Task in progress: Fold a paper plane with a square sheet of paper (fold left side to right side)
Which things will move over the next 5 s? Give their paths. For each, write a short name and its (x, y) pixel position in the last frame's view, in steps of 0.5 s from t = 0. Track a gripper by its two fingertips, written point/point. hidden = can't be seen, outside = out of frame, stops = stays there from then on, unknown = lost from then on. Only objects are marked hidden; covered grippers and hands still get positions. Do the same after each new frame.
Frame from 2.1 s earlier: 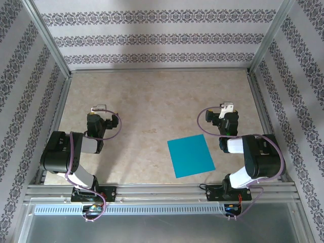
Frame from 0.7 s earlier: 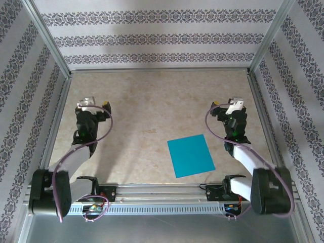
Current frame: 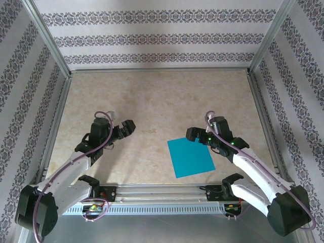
teal square paper sheet: (191, 155) (191, 155) (180, 149) (166, 134) (161, 127) (160, 126) (160, 126) (160, 126) (163, 125) (163, 128) (164, 131)
robot's left gripper: (120, 129)/(133, 124) (125, 137)/(138, 131) (124, 136)/(137, 129) (121, 134)/(134, 127) (120, 132)/(134, 126) (120, 132)/(135, 125) (129, 133)/(143, 127) (144, 133)/(155, 129) (150, 131)/(160, 128) (152, 137)/(161, 134) (152, 137)/(161, 134)
robot's right gripper: (188, 132)/(204, 136) (182, 151)/(197, 154) (169, 148)/(183, 150) (156, 129)/(169, 133) (149, 122)/(162, 126) (153, 117)/(166, 120) (183, 124)/(199, 128) (186, 129)/(201, 133) (177, 119)/(193, 121) (170, 114)/(185, 115) (167, 119)/(181, 118)

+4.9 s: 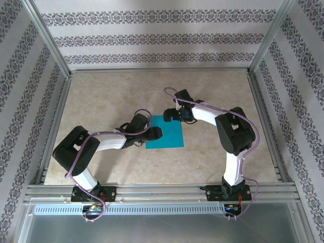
teal square paper sheet: (164, 131) (163, 131) (163, 132) (163, 132) (174, 112) (171, 108) (168, 115) (164, 121) (160, 128) (157, 136) (155, 138)
robot's left gripper: (152, 137)/(161, 134) (152, 137)/(160, 135) (151, 137)/(160, 135) (140, 129)/(151, 125) (127, 121)/(137, 118) (138, 109)/(143, 111) (149, 106)/(150, 107) (148, 108)/(148, 108) (149, 128)/(149, 128) (144, 136)/(144, 136) (142, 139)/(143, 139)
robot's right gripper: (167, 118)/(181, 118) (163, 123)/(177, 122) (164, 127)/(173, 126) (167, 126)/(171, 126) (175, 109)/(177, 109) (172, 104)/(173, 105) (166, 102)/(167, 102) (175, 100)/(181, 102) (182, 118)/(189, 120) (174, 132)/(175, 132) (171, 134)/(172, 134)

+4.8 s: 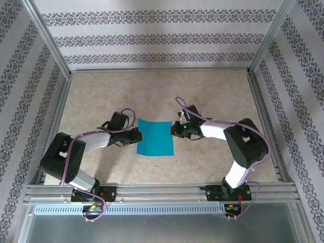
teal square paper sheet: (155, 138) (155, 139) (159, 138) (162, 137) stops
robot's left gripper: (143, 139)/(143, 139) (143, 140)/(147, 138) (150, 133)/(158, 132) (156, 135)/(165, 134) (159, 136)/(164, 136) (160, 136)/(161, 136) (160, 136)/(160, 136) (160, 136)/(160, 136) (154, 130)/(160, 129) (150, 138)/(159, 136) (154, 139)/(161, 137)
robot's right gripper: (171, 133)/(171, 133) (170, 135)/(171, 135) (170, 135)/(171, 135) (169, 134)/(171, 135) (169, 134)/(171, 135) (171, 132)/(174, 133) (174, 129)/(180, 131) (166, 132)/(170, 134) (168, 135)/(169, 135) (170, 137)/(171, 137) (171, 139)/(171, 139)

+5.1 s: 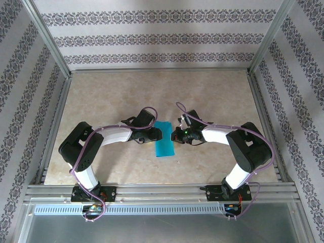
robot's right gripper: (171, 139)/(171, 140) (174, 138)/(178, 139) (179, 135)/(184, 136) (179, 135)/(184, 136) (179, 135)/(184, 136) (179, 135)/(184, 136) (178, 137)/(183, 138) (173, 137)/(174, 137) (167, 139)/(167, 139) stops

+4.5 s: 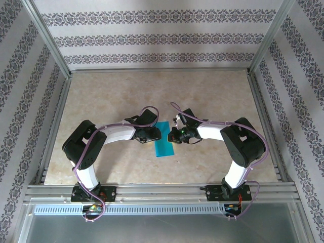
robot's left gripper: (153, 139)/(159, 138) (152, 136)/(158, 134) (159, 138)/(161, 138) (157, 140)/(158, 139) (151, 140)/(152, 140) (159, 138)/(160, 138) (160, 139)/(160, 139) (160, 139)/(160, 139) (160, 139)/(161, 139) (160, 142)/(160, 142) (158, 149)/(158, 149)
robot's right gripper: (168, 141)/(168, 141) (168, 141)/(168, 141) (168, 141)/(168, 141) (168, 140)/(169, 141) (168, 140)/(169, 141) (168, 140)/(169, 140) (168, 140)/(169, 140) (165, 135)/(165, 135) (161, 133)/(162, 133) stops

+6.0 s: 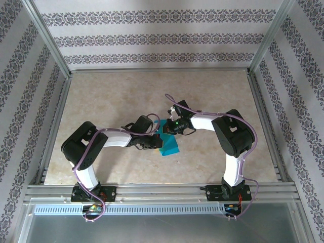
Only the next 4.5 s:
robot's left gripper: (162, 146)/(163, 146) (162, 152)/(162, 152) (162, 155)/(162, 155) (161, 158)/(161, 158) (156, 149)/(156, 149) (160, 143)/(160, 143) (162, 144)/(162, 144) (163, 145)/(164, 144) (163, 144)/(164, 144) (164, 138)/(164, 138)
robot's right gripper: (164, 132)/(164, 132) (164, 132)/(164, 132) (164, 133)/(165, 133) (164, 133)/(164, 133) (165, 132)/(165, 132) (165, 133)/(165, 133) (165, 132)/(167, 132) (173, 137)/(173, 137) (171, 148)/(172, 148) (171, 148)/(171, 148)

